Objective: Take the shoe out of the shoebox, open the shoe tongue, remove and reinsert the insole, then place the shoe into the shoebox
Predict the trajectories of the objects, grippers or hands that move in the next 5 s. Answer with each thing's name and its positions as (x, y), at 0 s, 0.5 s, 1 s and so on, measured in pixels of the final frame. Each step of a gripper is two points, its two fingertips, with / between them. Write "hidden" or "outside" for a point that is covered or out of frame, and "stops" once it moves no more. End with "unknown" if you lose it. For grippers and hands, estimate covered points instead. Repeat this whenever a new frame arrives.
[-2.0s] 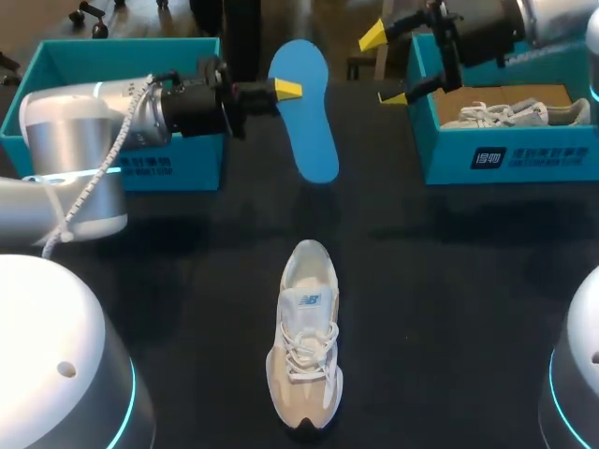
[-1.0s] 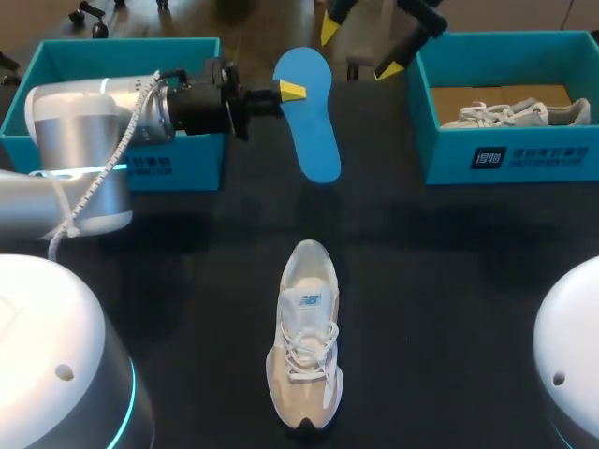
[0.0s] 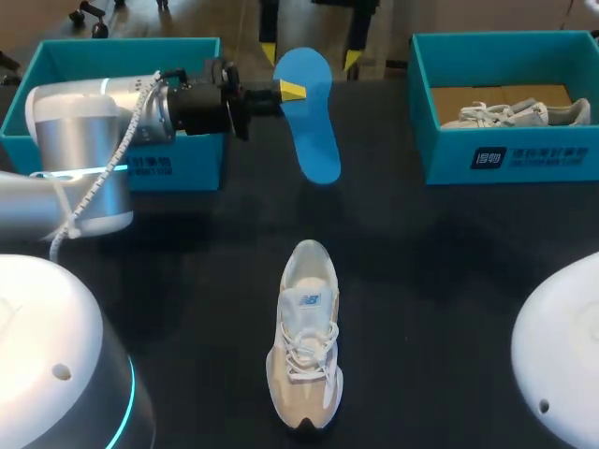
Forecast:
black and blue insole: (308, 113) (308, 113) (308, 114) (308, 114) (308, 114) (299, 105) (283, 89) (275, 76) (274, 64) (270, 60) (265, 66)
robot's left gripper: (305, 96)/(305, 93) (305, 96)/(305, 93) (305, 96)/(305, 93) (305, 96)/(305, 93) (305, 96)/(305, 93) (304, 93)/(304, 90) (285, 80)/(285, 79) (276, 80)/(276, 80) (273, 76)/(273, 78) (274, 66)/(275, 69) (267, 71)/(267, 75)
robot's right gripper: (276, 63)/(339, 69) (273, 54)/(339, 57) (319, 52)/(380, 69) (353, 57)/(400, 89) (360, 65)/(389, 109) (370, 71)/(382, 121) (376, 77)/(380, 128) stops

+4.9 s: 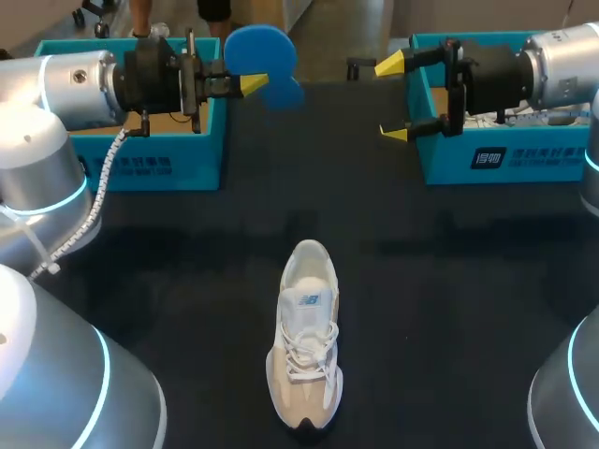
black and blue insole: (265, 65) (268, 72) (269, 81) (269, 87) (272, 91) (275, 94) (278, 98) (282, 98) (295, 101) (308, 106) (313, 110)
robot's left gripper: (267, 71)/(267, 75) (270, 74)/(271, 78) (273, 81)/(274, 85) (272, 76)/(272, 80) (276, 84)/(275, 87) (275, 85)/(275, 89) (280, 88)/(279, 91) (280, 88)/(280, 91) (299, 89)/(298, 92) (309, 98)/(309, 101) (314, 102)/(314, 105)
robot's right gripper: (376, 76)/(381, 127) (376, 76)/(381, 127) (376, 76)/(380, 127) (376, 76)/(380, 127) (376, 76)/(380, 127) (375, 76)/(380, 127) (355, 83)/(363, 133) (355, 84)/(362, 134) (351, 91)/(357, 139) (329, 103)/(337, 145) (319, 121)/(323, 141)

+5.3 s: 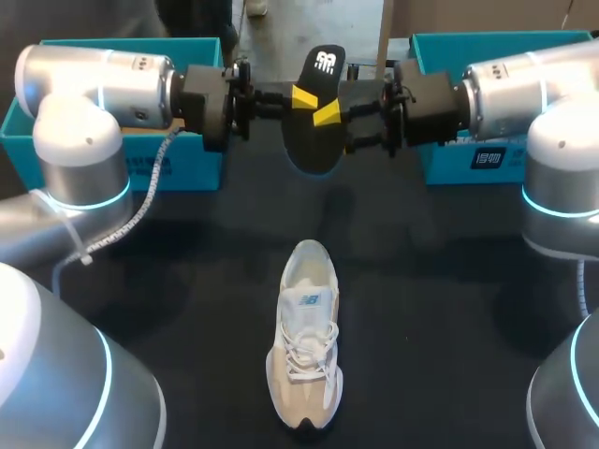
black and blue insole: (315, 112) (315, 115) (325, 120) (328, 124) (333, 125) (332, 131) (335, 141) (334, 145) (336, 150) (335, 159) (337, 173)
robot's left gripper: (316, 105)/(316, 107) (318, 108)/(317, 110) (297, 91)/(293, 123) (288, 81)/(279, 131) (266, 80)/(254, 139) (265, 80)/(248, 139) (257, 100)/(241, 158) (260, 103)/(240, 158) (240, 123)/(227, 170) (236, 138)/(222, 183) (238, 166)/(223, 208)
robot's right gripper: (314, 122)/(318, 140) (314, 133)/(315, 135) (323, 138)/(323, 139) (326, 141)/(327, 142) (331, 150)/(331, 151) (329, 150)/(330, 151) (331, 172)/(331, 173) (327, 176)/(328, 176) (328, 183)/(328, 184) (325, 192)/(326, 192) (327, 205)/(327, 205)

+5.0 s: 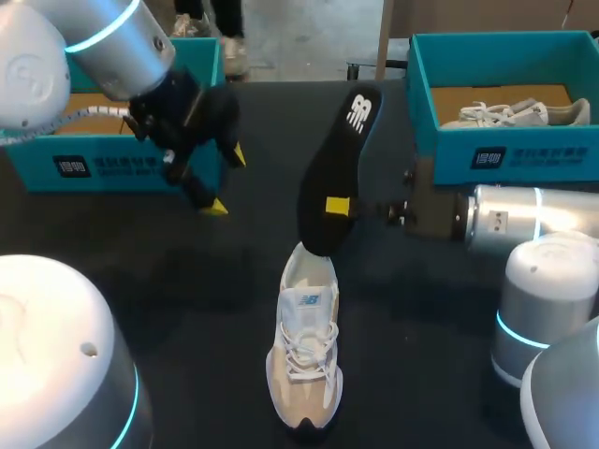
black and blue insole: (337, 173) (337, 187) (330, 194) (326, 196) (328, 198) (331, 204) (330, 205) (330, 206) (329, 208) (326, 212) (322, 219)
robot's left gripper: (238, 166)/(223, 208) (239, 189)/(225, 231) (245, 209)/(227, 250) (257, 218)/(237, 258) (258, 218)/(238, 257) (257, 218)/(238, 257) (263, 235)/(247, 274) (272, 249)/(257, 288) (269, 245)/(257, 285) stops
robot's right gripper: (327, 205)/(327, 205) (327, 221)/(327, 221) (322, 226)/(322, 226) (318, 230)/(318, 229) (319, 228)/(319, 228) (324, 239)/(323, 238) (323, 238)/(323, 238) (323, 238)/(323, 238) (320, 243)/(320, 243) (314, 247)/(314, 247) (311, 253)/(312, 252)

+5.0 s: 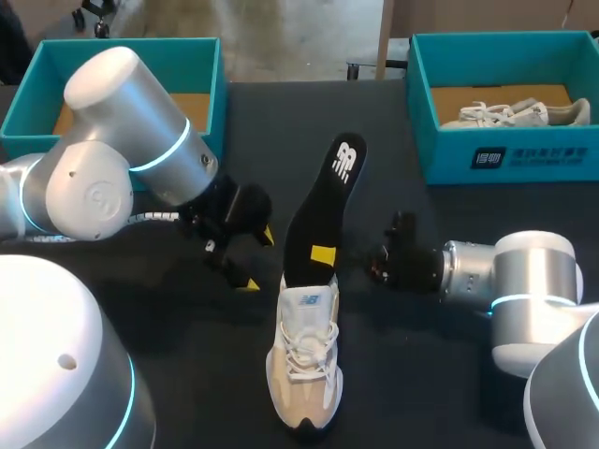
black and blue insole: (322, 219) (324, 219) (330, 225) (323, 231) (322, 237) (321, 242) (318, 243) (313, 246) (312, 242) (313, 242) (312, 247)
robot's right gripper: (311, 253)/(312, 252) (313, 252)/(314, 252) (320, 257)/(320, 257) (312, 262)/(312, 261) (313, 269)/(313, 269) (311, 276)/(311, 276) (311, 280)/(312, 278) (309, 275)/(311, 270) (310, 267)/(311, 267) (311, 279)/(311, 278) (312, 286)/(312, 286)

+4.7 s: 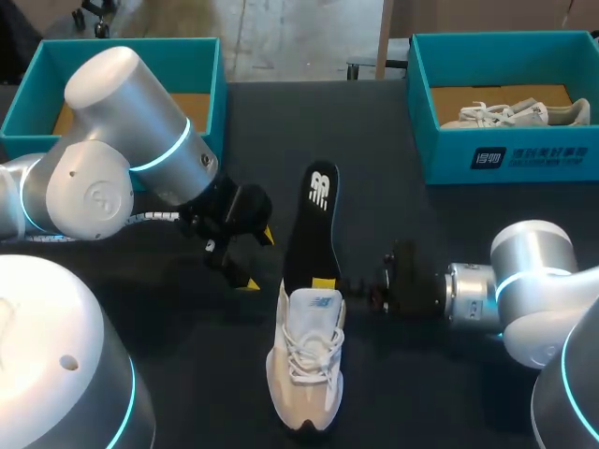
black and blue insole: (313, 247) (311, 246) (309, 246) (307, 244) (305, 243) (305, 244) (305, 245) (305, 248) (306, 259) (306, 268) (304, 266)
robot's right gripper: (312, 286)/(312, 285) (312, 286)/(312, 285) (309, 286)/(310, 281) (308, 282)/(310, 274) (307, 275)/(309, 266) (301, 266)/(303, 257) (296, 259)/(298, 254) (300, 265)/(300, 264) (307, 284)/(307, 283) (302, 286)/(304, 280) (295, 272)/(297, 264)

